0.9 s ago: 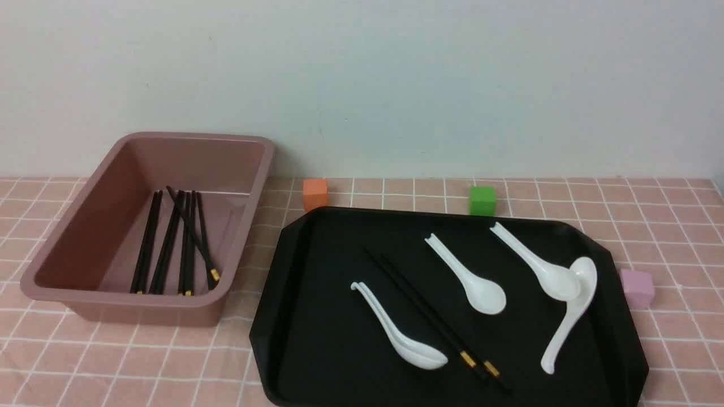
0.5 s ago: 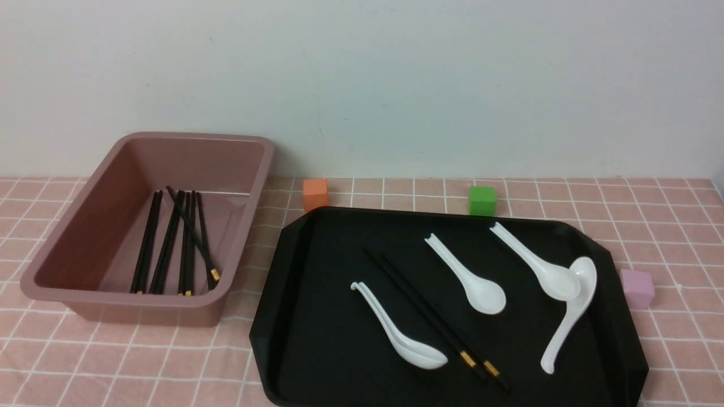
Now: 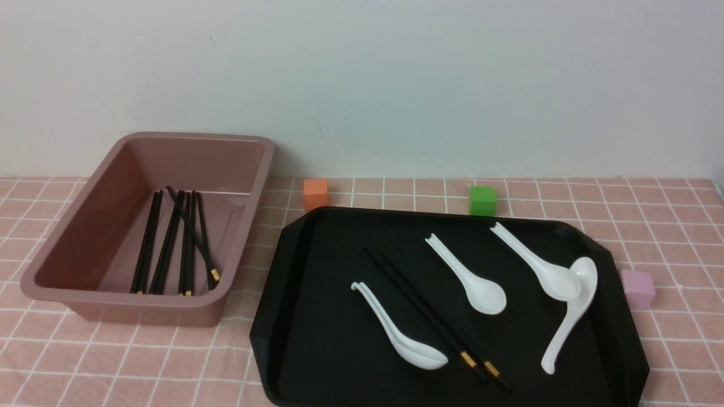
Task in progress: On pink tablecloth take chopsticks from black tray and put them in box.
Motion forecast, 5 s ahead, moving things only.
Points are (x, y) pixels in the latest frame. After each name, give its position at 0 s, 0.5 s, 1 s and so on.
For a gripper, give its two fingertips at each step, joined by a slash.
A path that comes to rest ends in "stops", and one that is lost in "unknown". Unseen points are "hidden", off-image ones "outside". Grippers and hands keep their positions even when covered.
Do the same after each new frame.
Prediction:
black chopstick with gold band: (425, 314) (425, 314) (425, 314) (425, 314) (425, 314) (425, 314) (425, 314) (431, 317) (435, 315) (408, 264) (324, 210)
black chopstick with gold band: (446, 322) (446, 322) (446, 322) (446, 322) (446, 322) (446, 322) (446, 322) (442, 324) (439, 321) (411, 271) (328, 218)
robot's left gripper: outside outside (37, 388)/(40, 381) (206, 339)/(206, 339) (503, 362)/(503, 362) (481, 346)/(502, 345) (438, 319)/(477, 313) (435, 327)/(467, 323) (429, 323)/(439, 322) (455, 283)/(467, 283) (315, 175)/(326, 176)

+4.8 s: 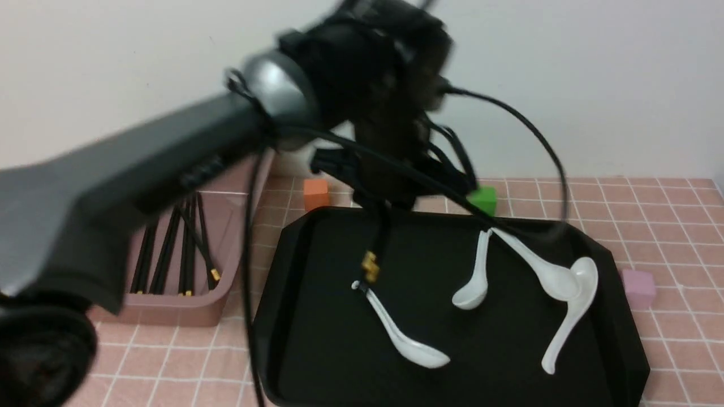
black chopstick with gold band: (382, 219) (235, 197) (180, 208) (185, 242) stops
black chopstick with gold band: (386, 227) (240, 204) (196, 202) (218, 214) stops
white soup spoon: (400, 332) (401, 332) (399, 333) (395, 335) (386, 339) (388, 338) (397, 334) (391, 336) stops
robot's left gripper: (390, 217)/(401, 218) (221, 176)/(232, 176) (174, 195)/(185, 195) (157, 181)/(187, 182) (28, 130)/(28, 130) outside outside outside stops

